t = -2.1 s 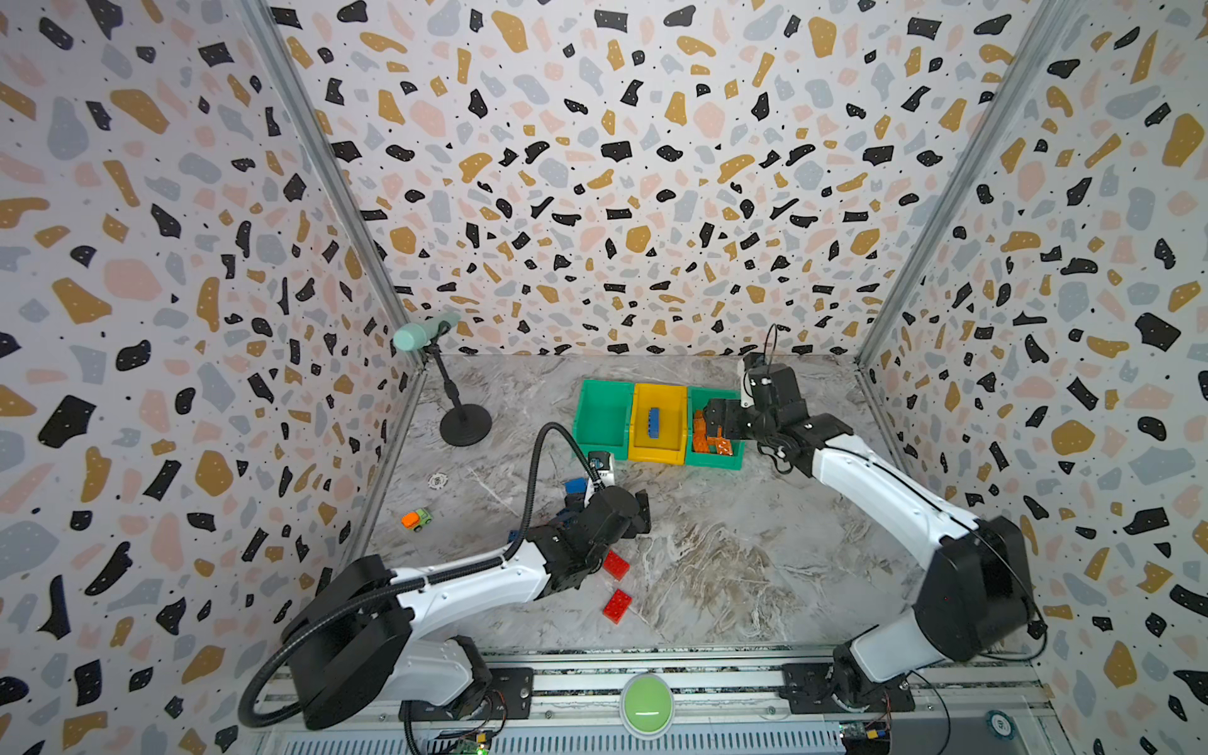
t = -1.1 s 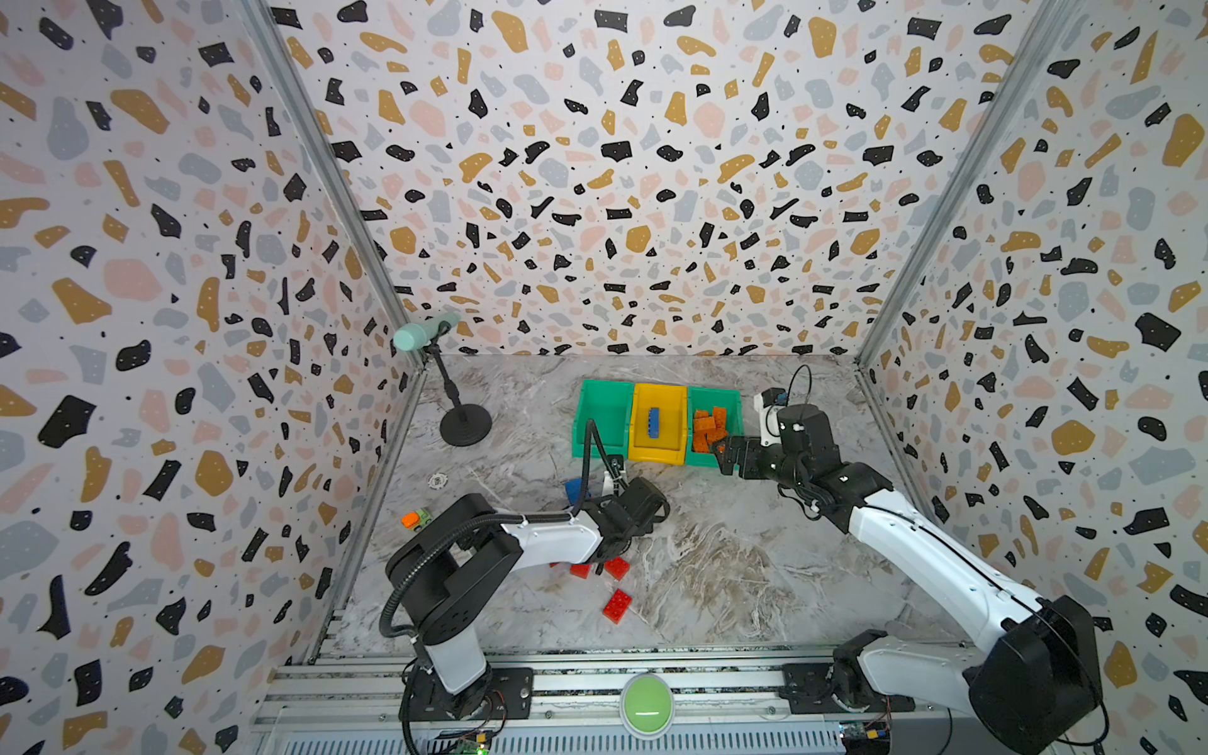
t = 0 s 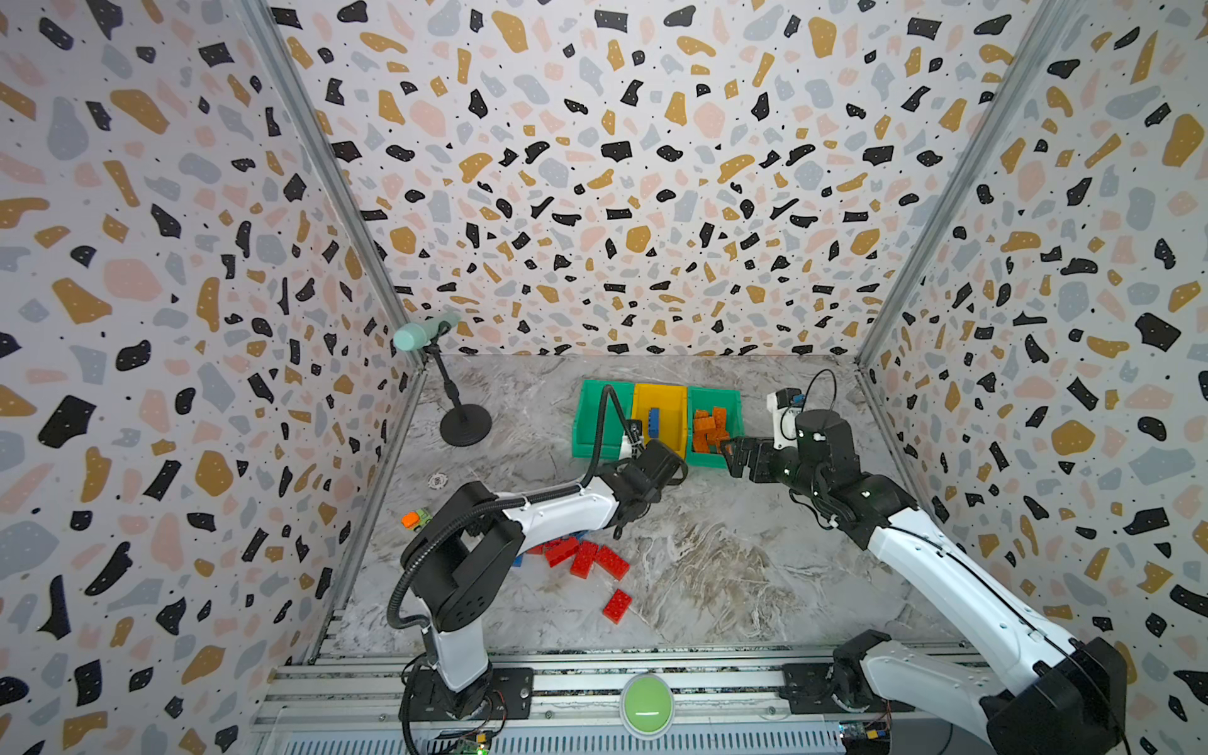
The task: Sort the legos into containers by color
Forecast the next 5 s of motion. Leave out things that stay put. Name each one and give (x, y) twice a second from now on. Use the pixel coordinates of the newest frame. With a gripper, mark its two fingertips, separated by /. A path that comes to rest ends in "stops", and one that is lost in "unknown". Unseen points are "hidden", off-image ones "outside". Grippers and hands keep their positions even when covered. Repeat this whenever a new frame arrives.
blue lego brick: hidden hidden (576, 493) hidden hidden hidden hidden hidden hidden hidden (664, 444)
robot's left gripper: (617, 472)/(648, 473) (648, 412)/(677, 412) (633, 404)/(674, 405) (555, 469)/(602, 462) (544, 486)/(584, 478) (551, 488)/(583, 482) (558, 488)/(579, 484) (563, 474)/(584, 471) (620, 411)/(642, 409) (654, 399)/(690, 399) (615, 406)/(660, 404)
robot's right gripper: (720, 445)/(763, 446) (733, 451)/(777, 451) (738, 455)/(783, 456) (717, 465)/(759, 463) (699, 472)/(742, 468) (702, 469)/(745, 466) (702, 470)/(745, 467) (702, 469)/(745, 466) (701, 471)/(743, 467) (717, 478)/(760, 472) (712, 484)/(754, 477)

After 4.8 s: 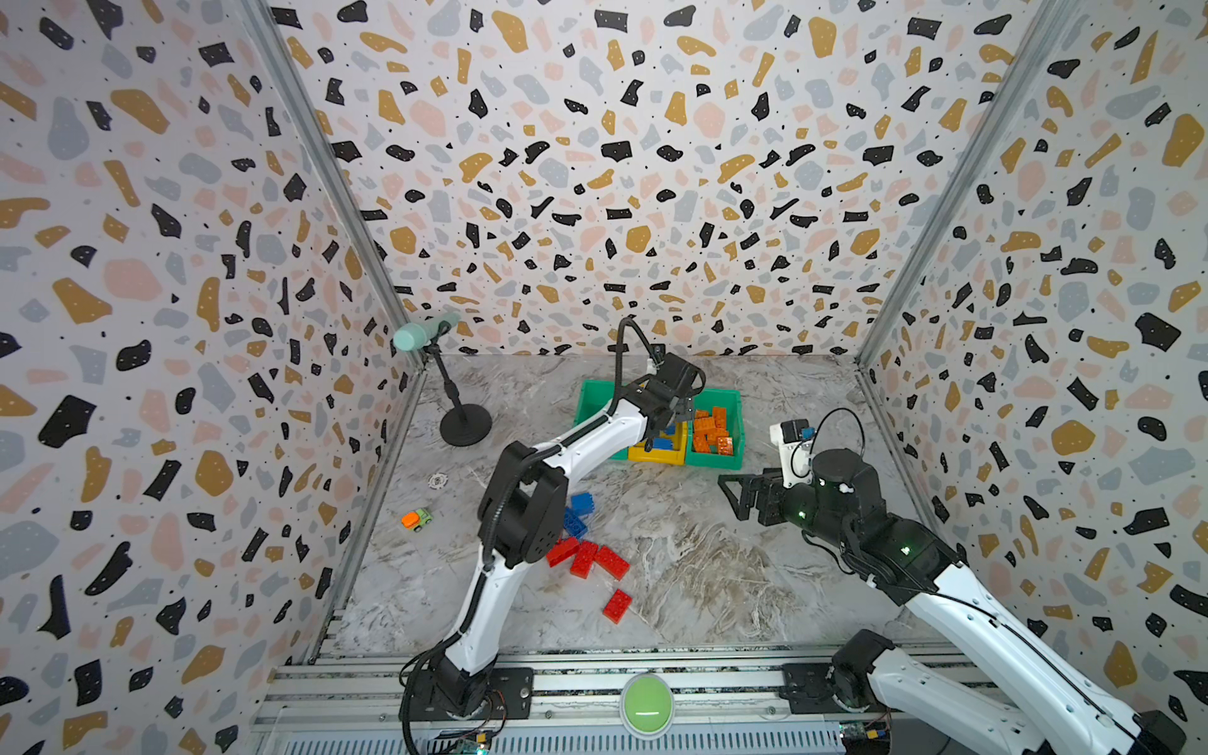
blue lego brick: (579, 508) (579, 508) hidden hidden hidden hidden hidden (662, 432) stops
robot's left gripper: (642, 400)/(684, 401) (577, 446)/(624, 440) (565, 484)/(607, 478) (568, 498)/(600, 491) (573, 499)/(593, 495) (598, 457)/(619, 455) (651, 397)/(672, 395) (637, 402)/(677, 401) (564, 479)/(608, 472) (560, 516)/(601, 506) (570, 522)/(611, 513)
robot's right gripper: (719, 480)/(761, 474) (698, 487)/(739, 479) (666, 499)/(707, 487) (668, 493)/(711, 482) (669, 491)/(712, 481) (681, 483)/(725, 473) (695, 479)/(740, 470) (698, 480)/(743, 471) (674, 488)/(716, 476) (659, 499)/(700, 485) (662, 497)/(704, 483)

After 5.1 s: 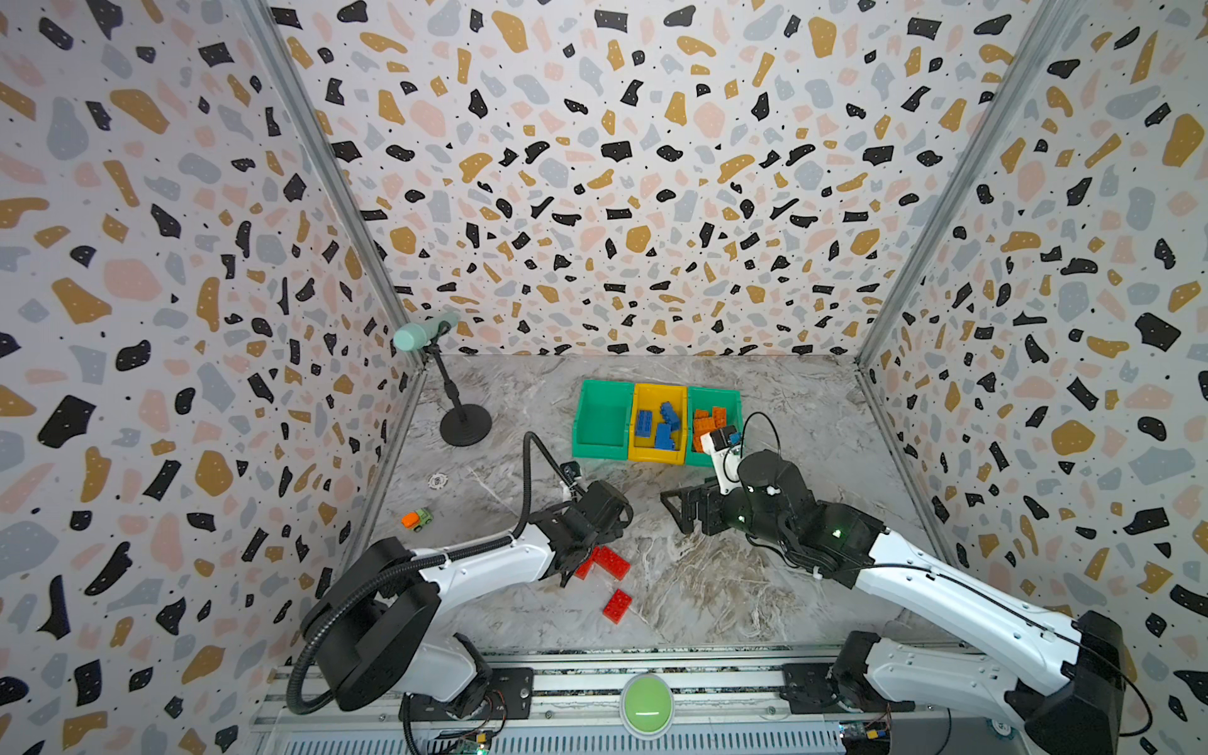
robot's left gripper: (570, 523)/(611, 513) (562, 532)/(602, 523) (562, 532)/(601, 524) (577, 523)/(602, 520) (586, 502)/(602, 501) (643, 414)/(659, 413) (641, 406)/(675, 405) (546, 448)/(583, 438) (486, 552)/(515, 536) stops
robot's right gripper: (662, 497)/(704, 483) (665, 494)/(707, 481) (668, 496)/(709, 483) (673, 498)/(715, 485) (673, 498)/(715, 485) (686, 491)/(730, 480) (707, 478)/(752, 471) (678, 484)/(720, 474) (658, 484)/(697, 472) (666, 478)/(706, 465) (668, 478)/(708, 465)

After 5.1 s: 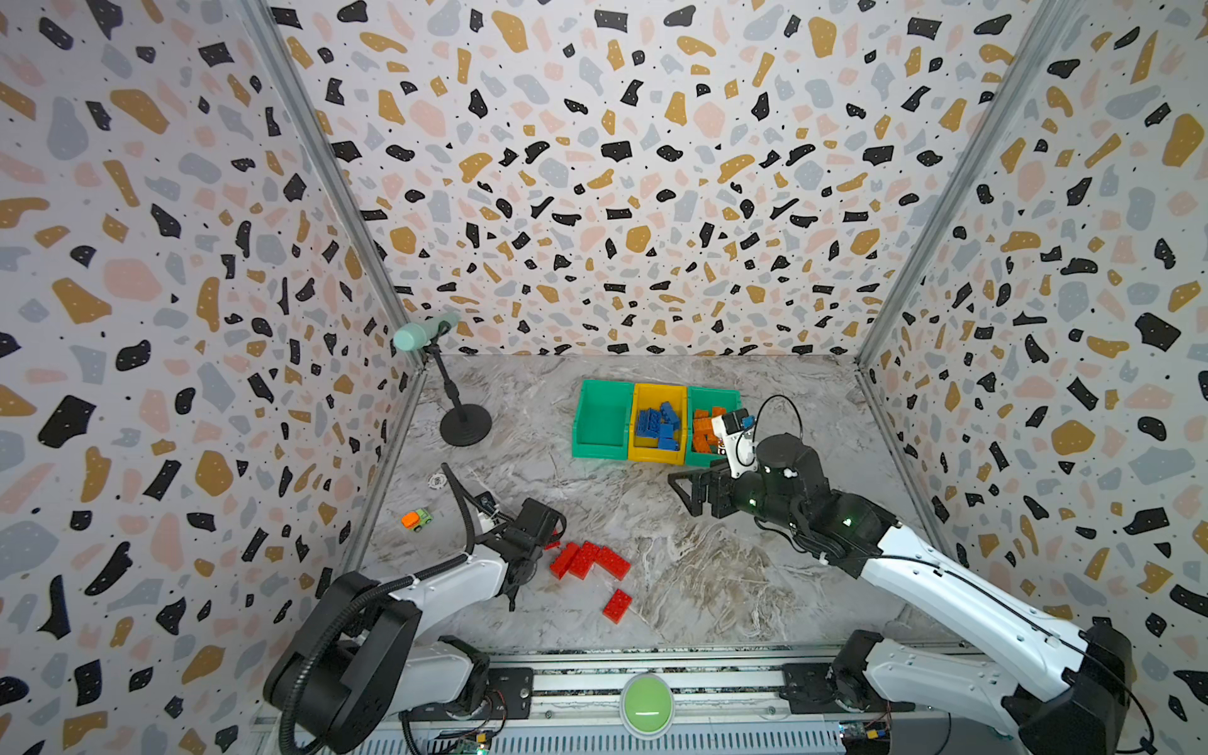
robot's left gripper: (493, 553)/(511, 543) (512, 510)/(528, 502) (605, 410)/(621, 406) (644, 397)/(678, 393) (601, 414)/(637, 408) (536, 509)/(569, 496) (538, 529)/(567, 516) (543, 531)/(565, 522) (553, 509)/(569, 503) (586, 422)/(601, 417) (588, 409)/(618, 402)
robot's right gripper: (669, 478)/(709, 465) (672, 478)/(712, 466) (692, 476)/(734, 466) (712, 473)/(755, 466) (704, 474)/(747, 467) (677, 484)/(717, 475) (660, 495)/(700, 483) (662, 492)/(703, 480) (666, 488)/(707, 476) (671, 487)/(713, 476) (682, 482)/(725, 474)

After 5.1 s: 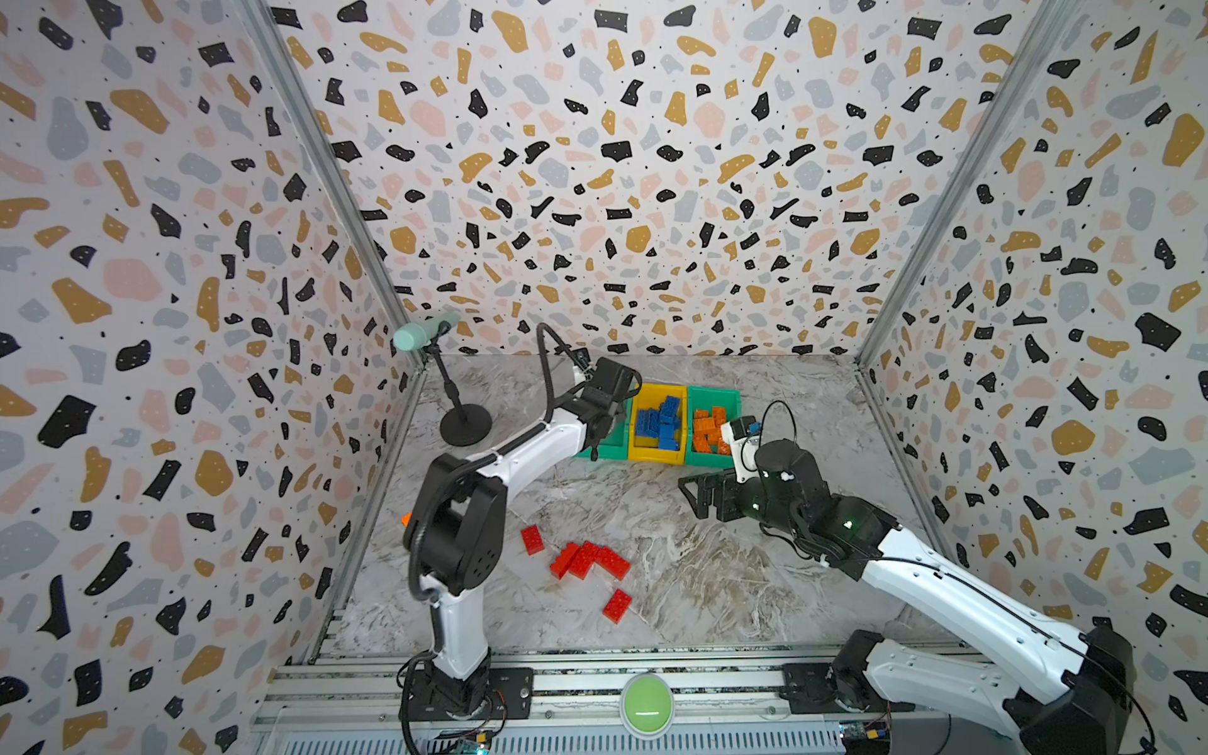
red lego brick: (532, 540) (532, 540) hidden hidden hidden hidden hidden (604, 432) stops
robot's left gripper: (580, 407)/(610, 399) (511, 490)/(544, 475) (511, 537)/(541, 522) (522, 539)/(540, 531) (550, 469)/(566, 463) (591, 411)/(613, 406) (567, 420)/(599, 412) (533, 544)/(564, 537) (537, 560)/(566, 553) (545, 557)/(574, 554) (540, 562)/(562, 559)
robot's right gripper: (679, 483)/(722, 475) (656, 499)/(696, 486) (631, 518)/(671, 499) (635, 513)/(677, 495) (648, 506)/(690, 491) (672, 488)/(715, 477) (670, 489)/(713, 479) (636, 513)/(676, 498) stops

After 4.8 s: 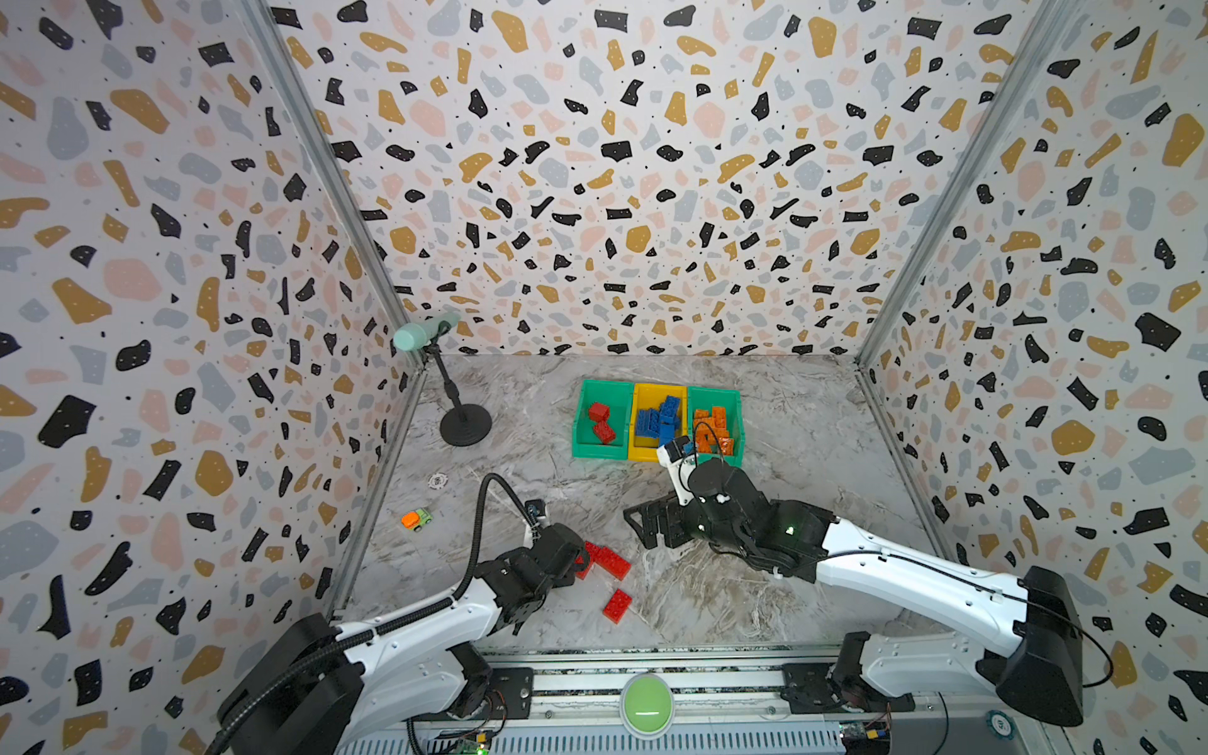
robot's left gripper: (539, 556)/(566, 553) (547, 551)/(559, 549) (581, 439)/(593, 438) (579, 400)/(611, 399) (544, 493)/(581, 494) (556, 548)/(597, 557) (560, 567)/(593, 575) (567, 552)/(583, 555) (580, 441)/(596, 441) (580, 409)/(611, 411) (569, 447)/(610, 448)
robot's right gripper: (625, 515)/(668, 497) (630, 516)/(673, 499) (663, 505)/(705, 494) (684, 486)/(725, 480) (666, 496)/(705, 487) (647, 507)/(685, 493) (655, 503)/(695, 490) (662, 500)/(702, 488) (679, 503)/(718, 492) (699, 493)/(739, 487) (688, 496)/(726, 490)

